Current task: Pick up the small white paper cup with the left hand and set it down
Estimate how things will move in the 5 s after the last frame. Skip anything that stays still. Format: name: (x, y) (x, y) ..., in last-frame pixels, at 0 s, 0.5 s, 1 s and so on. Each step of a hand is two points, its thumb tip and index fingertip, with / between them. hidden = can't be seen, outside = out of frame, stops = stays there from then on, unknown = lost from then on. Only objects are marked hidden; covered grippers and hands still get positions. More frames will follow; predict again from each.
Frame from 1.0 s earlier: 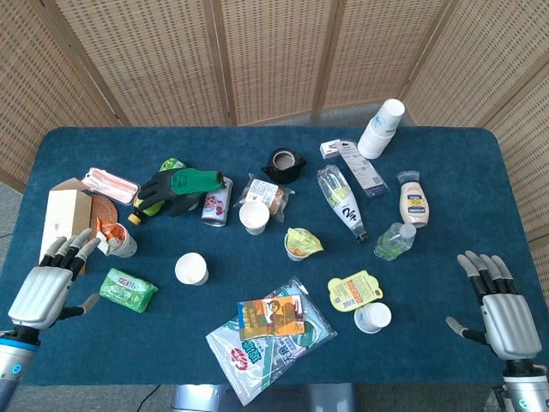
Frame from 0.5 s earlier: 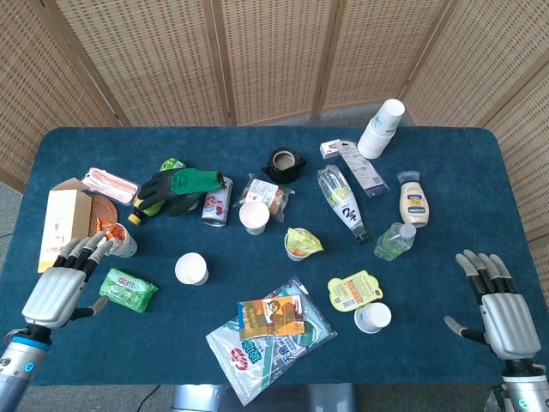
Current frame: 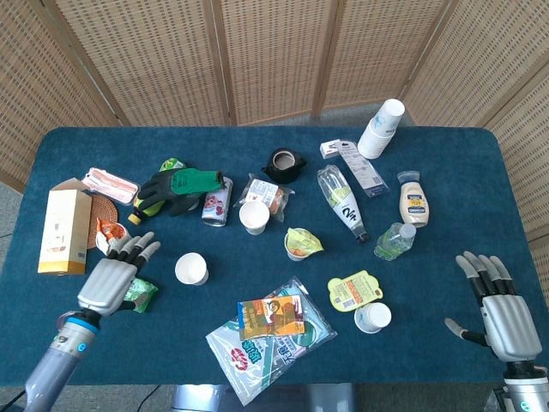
small white paper cup: (192, 270) (192, 270) (193, 270) (194, 271) (198, 272) (212, 274) (234, 276) (220, 276) stops
left robot hand: (142, 300)/(160, 244) (171, 293)/(187, 243) (187, 289)/(202, 247) (192, 288)/(205, 253) (196, 288)/(207, 255) (209, 289)/(217, 259) (232, 291)/(236, 262) (212, 292)/(220, 244) (217, 294)/(233, 246) (226, 294)/(246, 249) (230, 293)/(246, 259)
right robot hand: (445, 319)/(456, 257) (449, 318)/(462, 255) (452, 317)/(466, 255) stops

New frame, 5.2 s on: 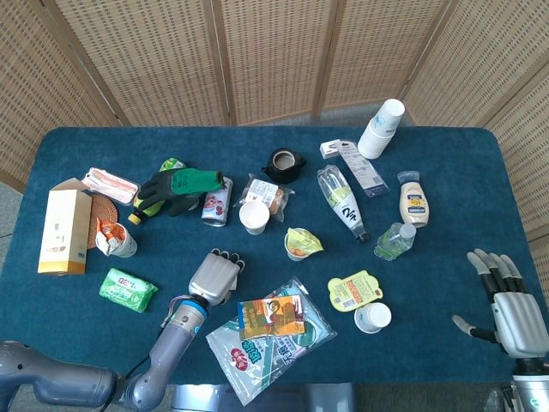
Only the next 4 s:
small white paper cup: (220, 276) (217, 276) (229, 274) (225, 266) (227, 263) (225, 264) (216, 270) (213, 272) (213, 272)
left robot hand: (230, 293)/(243, 265) (229, 291)/(239, 264) (239, 286)/(242, 265) (237, 276)/(236, 255) (240, 272)/(237, 252) (237, 274)/(235, 254) (226, 280)/(229, 251) (217, 283)/(222, 244) (181, 290)/(187, 244)

